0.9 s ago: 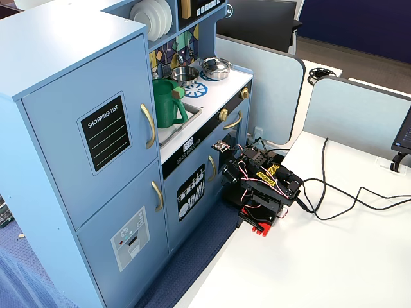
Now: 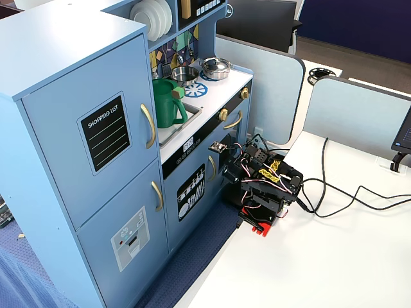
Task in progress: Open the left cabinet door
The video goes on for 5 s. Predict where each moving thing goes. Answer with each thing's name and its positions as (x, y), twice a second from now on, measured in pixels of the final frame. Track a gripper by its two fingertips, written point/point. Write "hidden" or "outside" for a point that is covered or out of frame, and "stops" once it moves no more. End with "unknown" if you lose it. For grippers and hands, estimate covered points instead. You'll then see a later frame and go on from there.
blue cabinet door with shopping list: (98, 128) (98, 128) (98, 128) (98, 128) (98, 128) (98, 128) (98, 128) (100, 129) (110, 135) (114, 138) (112, 137)
black robot gripper: (222, 185)/(223, 182) (210, 175)/(211, 171) (190, 155)/(192, 149) (174, 148)/(175, 139) (164, 144)/(165, 134) (160, 141)/(161, 131) (156, 139)/(157, 128) (148, 145)/(148, 134) (158, 160)/(156, 148) (177, 158)/(178, 145) (188, 130)/(189, 121)

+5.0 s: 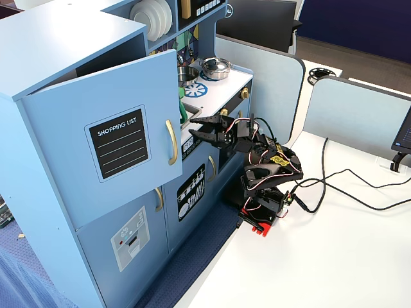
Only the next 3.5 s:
blue cabinet door with shopping list: (112, 137) (112, 137) (118, 144) (121, 149) stops
black robot gripper: (188, 130)/(189, 121) (168, 145)/(168, 133) (170, 163)/(169, 151) (179, 172)/(177, 160) (194, 164)/(196, 155) (213, 175)/(215, 169) (220, 185)/(221, 182) (220, 185)/(221, 182)

